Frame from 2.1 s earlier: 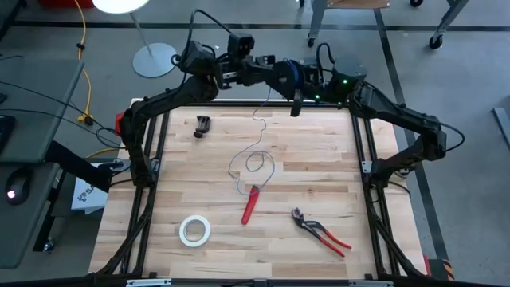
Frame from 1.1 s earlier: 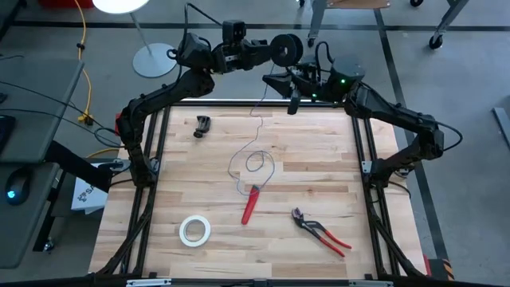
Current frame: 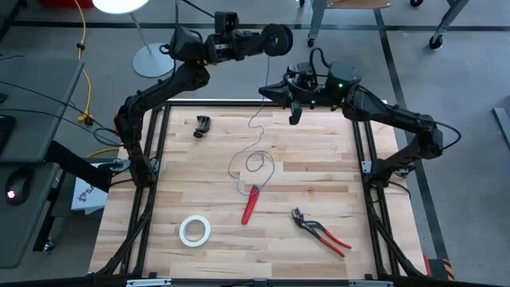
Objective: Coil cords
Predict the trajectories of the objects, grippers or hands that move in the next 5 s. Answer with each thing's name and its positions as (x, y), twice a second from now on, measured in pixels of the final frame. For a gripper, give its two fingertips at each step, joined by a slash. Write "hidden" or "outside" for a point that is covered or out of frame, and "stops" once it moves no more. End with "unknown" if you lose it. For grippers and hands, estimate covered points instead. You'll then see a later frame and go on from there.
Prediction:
black spool of blue wire: (277, 40) (257, 46) (253, 47) (254, 47) (253, 45) (253, 45) (253, 45) (253, 44) (253, 42) (253, 39) (247, 36)
robot's left gripper: (267, 36)/(267, 36) (248, 45)/(248, 45) (243, 47)/(243, 47) (243, 47)/(243, 47) (243, 48)/(243, 48) (242, 46)/(242, 46) (242, 45)/(242, 45) (243, 44)/(243, 44) (243, 42)/(243, 42) (244, 41)/(244, 41) (237, 33)/(236, 33)
robot's right gripper: (259, 92)/(259, 92) (264, 95)/(265, 93) (252, 100)/(256, 90) (247, 105)/(251, 95) (246, 105)/(249, 98) (246, 99)/(248, 95) (246, 97)/(251, 89) (247, 98)/(252, 90) (244, 98)/(250, 90) (245, 94)/(246, 93) (253, 101)/(253, 101)

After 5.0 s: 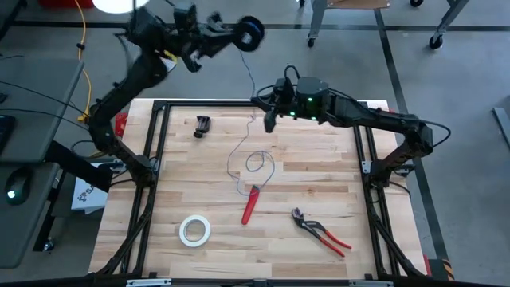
black spool of blue wire: (248, 33) (228, 66) (250, 91) (274, 105) (286, 87) (273, 60) (260, 39) (259, 36) (261, 36) stops
thin blue wire: (249, 146) (256, 147) (258, 149) (259, 152) (257, 154) (257, 151) (253, 148) (248, 149) (253, 150) stops
robot's left gripper: (239, 35)/(239, 35) (221, 62)/(221, 62) (236, 86)/(236, 86) (269, 102)/(269, 102) (280, 89)/(280, 89) (268, 52)/(268, 52) (245, 34)/(245, 34) (250, 37)/(250, 37) stops
robot's right gripper: (251, 100)/(251, 100) (278, 94)/(278, 94) (285, 80)/(285, 80) (276, 86)/(276, 86) (274, 82)/(274, 82) (265, 85)/(265, 85) (265, 87)/(265, 85) (248, 101)/(251, 91) (248, 111)/(250, 100) (250, 117)/(252, 106) (243, 114)/(247, 102)

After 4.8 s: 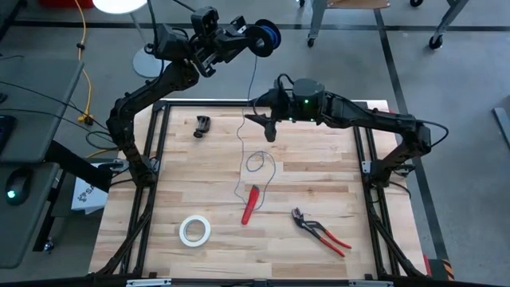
black spool of blue wire: (264, 38) (264, 36) (257, 26) (237, 68) (257, 87) (276, 107) (287, 106) (290, 96) (286, 70) (267, 55) (262, 50)
thin blue wire: (252, 151) (253, 150) (254, 148) (269, 144) (274, 145) (279, 146) (279, 149) (275, 148) (273, 145) (271, 142) (272, 141)
robot's left gripper: (253, 38)/(253, 38) (253, 37)/(253, 37) (247, 26)/(247, 26) (232, 65)/(232, 65) (240, 82)/(240, 82) (268, 105)/(268, 105) (280, 103)/(280, 103) (283, 90)/(283, 90) (279, 66)/(279, 66) (254, 48)/(254, 48) (251, 47)/(251, 47)
robot's right gripper: (245, 115)/(248, 103) (242, 111)/(245, 102) (252, 111)/(252, 111) (283, 90)/(283, 90) (285, 82)/(285, 82) (280, 83)/(280, 83) (278, 87)/(278, 87) (266, 95)/(266, 95) stops

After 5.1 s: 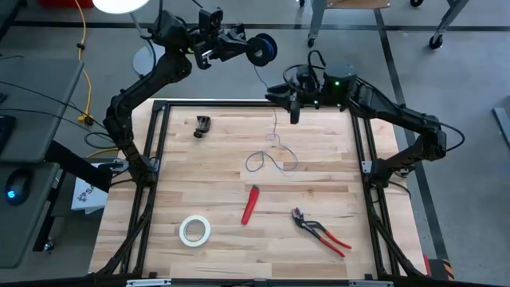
black spool of blue wire: (261, 49) (262, 47) (262, 45) (262, 43) (261, 42) (259, 39) (247, 48) (246, 72) (261, 104) (277, 110) (281, 94)
robot's left gripper: (252, 47)/(252, 47) (252, 44)/(252, 44) (252, 40)/(252, 41) (252, 39)/(252, 39) (252, 39)/(252, 39) (251, 37)/(251, 37) (237, 38)/(237, 38) (241, 69)/(241, 69) (255, 101)/(255, 101) (274, 107)/(274, 107) (276, 92)/(276, 92)
robot's right gripper: (266, 97)/(267, 92) (260, 112)/(264, 101) (258, 116)/(261, 104) (264, 105)/(270, 93) (261, 99)/(266, 91) (265, 94)/(266, 93) (283, 92)/(283, 92) (290, 82)/(290, 82) (288, 78)/(288, 78) (278, 91)/(278, 91) (269, 91)/(269, 91)

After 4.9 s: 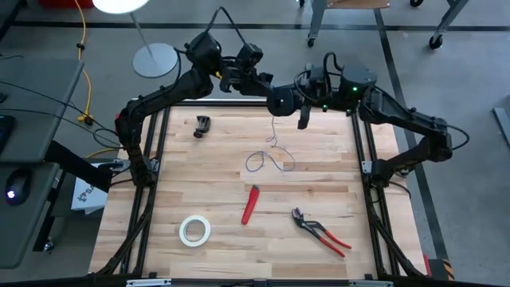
black spool of blue wire: (283, 100) (274, 68) (266, 45) (266, 41) (267, 40) (267, 40) (267, 40) (266, 37) (261, 32) (244, 53) (253, 90)
thin blue wire: (272, 148) (266, 145) (265, 134) (268, 132) (269, 131) (270, 130) (270, 130) (270, 129) (271, 128) stops
robot's left gripper: (275, 95)/(275, 95) (265, 63)/(265, 63) (256, 44)/(256, 44) (256, 40)/(256, 40) (257, 41)/(257, 41) (257, 39)/(257, 39) (257, 39)/(257, 39) (257, 38)/(257, 38) (256, 35)/(256, 35) (236, 45)/(236, 45) (247, 86)/(247, 86)
robot's right gripper: (272, 91)/(272, 91) (262, 99)/(262, 99) (263, 103)/(266, 95) (258, 101)/(265, 91) (253, 94)/(261, 85) (256, 89)/(265, 81) (256, 87)/(265, 79) (255, 93)/(262, 86) (263, 94)/(263, 94) (290, 92)/(290, 92) (293, 80)/(293, 80)

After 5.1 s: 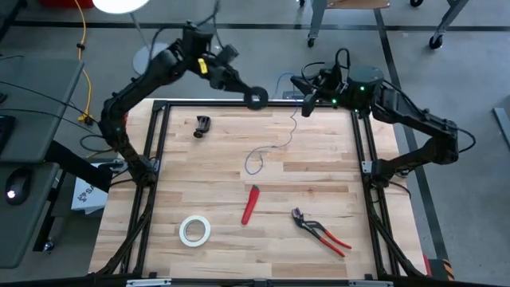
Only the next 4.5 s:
black spool of blue wire: (256, 98) (282, 116) (285, 96) (271, 54) (252, 31) (249, 29) (258, 37) (263, 40) (259, 37) (253, 34)
thin blue wire: (274, 130) (269, 140) (266, 143) (263, 134) (257, 124) (248, 121) (251, 124) (254, 126) (256, 125) (259, 123)
robot's left gripper: (251, 93)/(251, 93) (277, 110)/(277, 110) (278, 90)/(278, 90) (262, 51)/(262, 51) (239, 24)/(239, 24) (239, 29)/(239, 29) (247, 38)/(247, 38) (255, 41)/(255, 41) (252, 35)/(252, 35) (243, 34)/(243, 34)
robot's right gripper: (292, 79)/(292, 79) (276, 82)/(276, 82) (271, 84)/(271, 84) (265, 86)/(265, 86) (266, 90)/(266, 90) (268, 80)/(268, 79) (255, 72)/(260, 63) (255, 72)/(259, 63) (261, 68)/(261, 68) (264, 67)/(264, 67)

